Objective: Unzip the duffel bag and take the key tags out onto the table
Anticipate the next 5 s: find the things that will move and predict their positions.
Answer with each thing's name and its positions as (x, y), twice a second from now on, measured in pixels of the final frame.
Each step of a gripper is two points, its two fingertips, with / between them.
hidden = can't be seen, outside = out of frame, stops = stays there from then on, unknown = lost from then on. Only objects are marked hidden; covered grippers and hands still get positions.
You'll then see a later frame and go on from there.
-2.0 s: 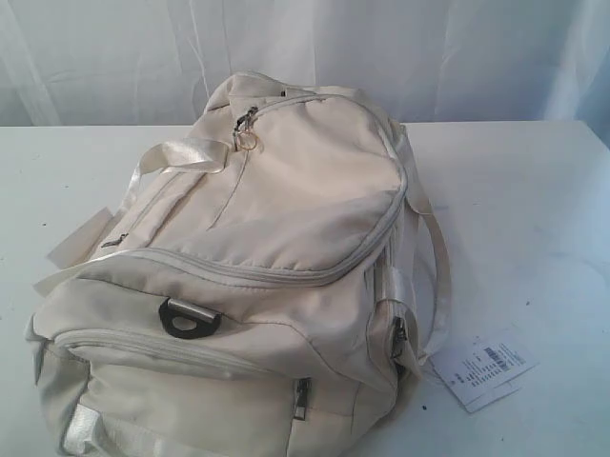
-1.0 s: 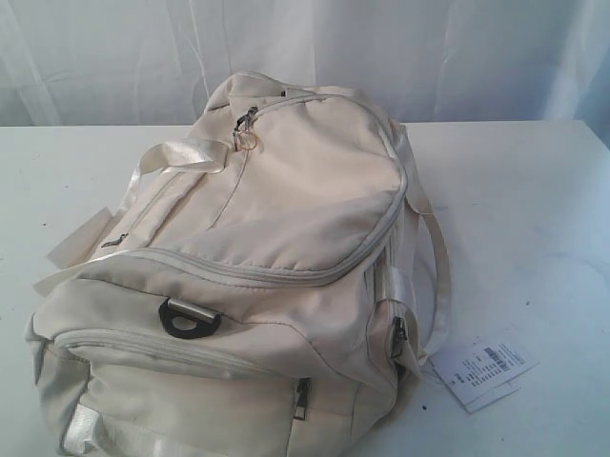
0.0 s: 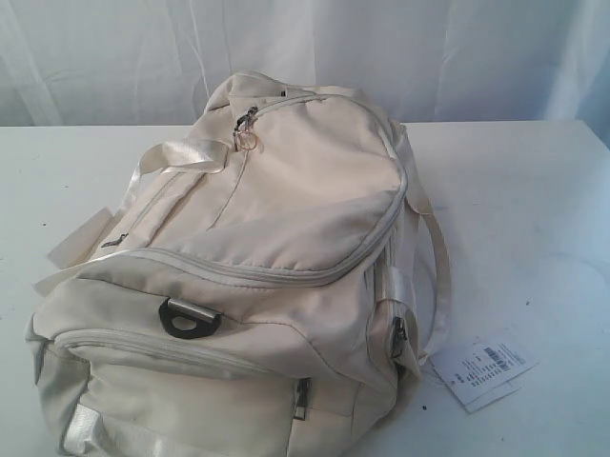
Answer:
robot's left gripper: outside outside outside outside (170, 47)/(213, 75) (188, 81)/(226, 109) (206, 122)/(217, 130) stops
robot's right gripper: outside outside outside outside outside outside outside (401, 247)/(401, 247) (380, 247)/(380, 247) (382, 239)/(382, 239) (370, 232)/(381, 244)

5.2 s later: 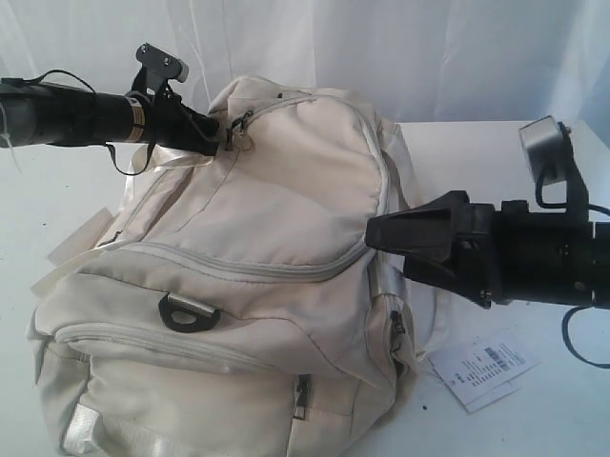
cream duffel bag: (243, 276) (242, 275) (240, 274) (286, 250) (298, 245) (294, 248) (294, 248) (294, 247) (297, 244) (305, 238) (295, 238)
robot's left gripper: (206, 126)/(212, 130) (209, 127)/(215, 130) (195, 125)/(201, 128) (121, 150)/(125, 146) (102, 215)/(110, 212) (29, 146)/(65, 133) (53, 138)/(94, 133) (72, 162)/(108, 155) (108, 169)/(112, 167) (108, 192)/(113, 190) (69, 183)/(73, 180)
robot's right gripper: (368, 231)/(402, 260) (337, 268)/(384, 286) (359, 279)/(367, 280) (449, 124)/(458, 125) (432, 11)/(489, 25) (447, 46)/(504, 61) (444, 165)/(501, 175) (441, 193)/(501, 209) (471, 204)/(477, 204) (480, 169)/(490, 169) (445, 85)/(512, 78)

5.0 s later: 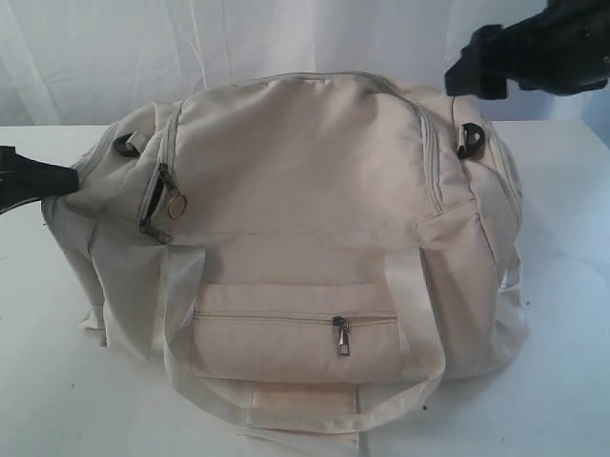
cream duffel bag: (295, 238) (295, 238) (281, 238) (259, 240) (221, 246) (221, 247) (222, 247) (224, 247) (225, 248) (228, 248) (231, 248)
robot's left gripper: (69, 183)/(73, 180) (66, 183)/(70, 180) (28, 183)/(33, 179) (6, 185)/(11, 181) outside outside outside (38, 183)/(59, 185) (29, 183)/(58, 187) (4, 185)/(39, 188) (10, 205)/(45, 207)
robot's right gripper: (445, 85)/(512, 78) (333, 171)/(381, 142) (247, 224)/(286, 183) (117, 200)/(162, 156) (90, 214)/(126, 180) (69, 216)/(98, 191) (67, 189)/(92, 169) (91, 148)/(91, 148) (74, 208)/(116, 167) (105, 243)/(143, 203) (99, 234)/(140, 199)

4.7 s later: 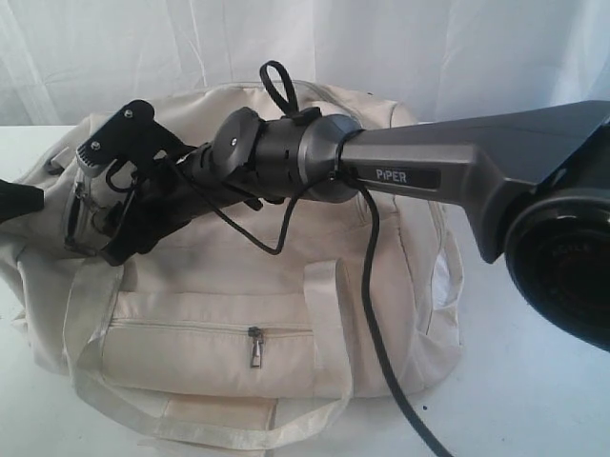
robot's left gripper: (5, 196)/(41, 198) (15, 205)/(44, 206) (16, 205)/(44, 206) (16, 205)/(44, 206) (35, 203)/(41, 204) (39, 201)/(43, 201) (48, 201)/(61, 204) (46, 201)/(57, 205) (48, 176)/(82, 197) (53, 183)/(55, 185) outside
robot's right gripper: (109, 233)/(144, 198) (94, 236)/(136, 203) (98, 244)/(121, 225) (83, 233)/(107, 214) (98, 191)/(121, 172) (99, 133)/(123, 113) (94, 101)/(120, 82) (102, 92)/(128, 74) stops

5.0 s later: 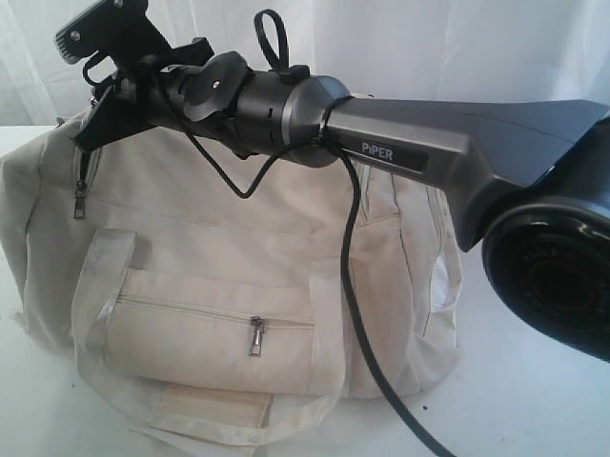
cream duffel bag: (230, 247) (230, 247) (230, 247) (231, 246) (234, 244) (237, 242) (242, 242) (243, 244) stops
robot's left gripper: outside outside/(1, 165) outside/(27, 205) (10, 205)/(19, 206) (13, 205)/(22, 205) (21, 206)/(29, 207) (45, 207)/(52, 208) (54, 224)/(61, 225) stops
robot's right gripper: (100, 95)/(126, 77) (101, 95)/(126, 77) (102, 96)/(127, 78) (111, 94)/(135, 76) (135, 79)/(159, 63) (186, 34)/(190, 32) (105, 88)/(142, 64) (69, 143)/(97, 114) (93, 120)/(124, 96) (99, 121)/(132, 100) (104, 153)/(130, 135)

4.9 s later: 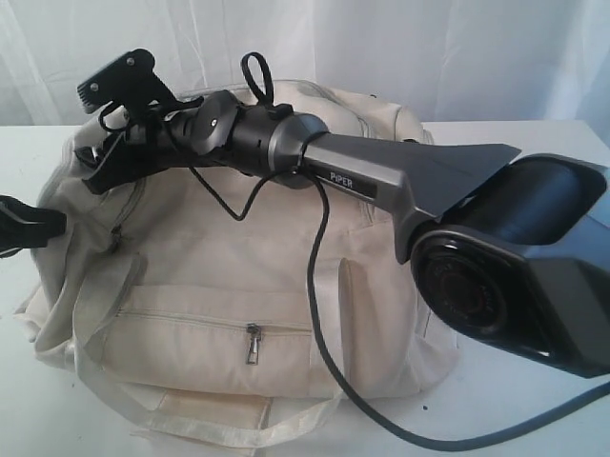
cream duffel bag: (244, 248) (244, 248) (244, 248) (244, 248) (244, 247) (240, 246) (239, 243) (239, 243) (239, 243) (239, 243) (222, 249)
robot's left gripper: (57, 224)/(64, 225) (57, 224)/(64, 225) (57, 224)/(64, 225) (57, 224)/(64, 225) (60, 222)/(66, 223) outside/(29, 112) (57, 79)/(102, 111) (108, 72)/(148, 95) (128, 101)/(158, 116) (132, 118)/(138, 120) (65, 108)/(69, 108)
robot's right gripper: (103, 153)/(132, 133) (113, 154)/(125, 145) (121, 140)/(122, 139) (131, 90)/(132, 89) (173, 59)/(174, 58) (177, 53)/(178, 52) (163, 53)/(164, 52) (158, 59)/(159, 58) (163, 59)/(164, 58) (174, 57)/(175, 57) (162, 68)/(163, 67)

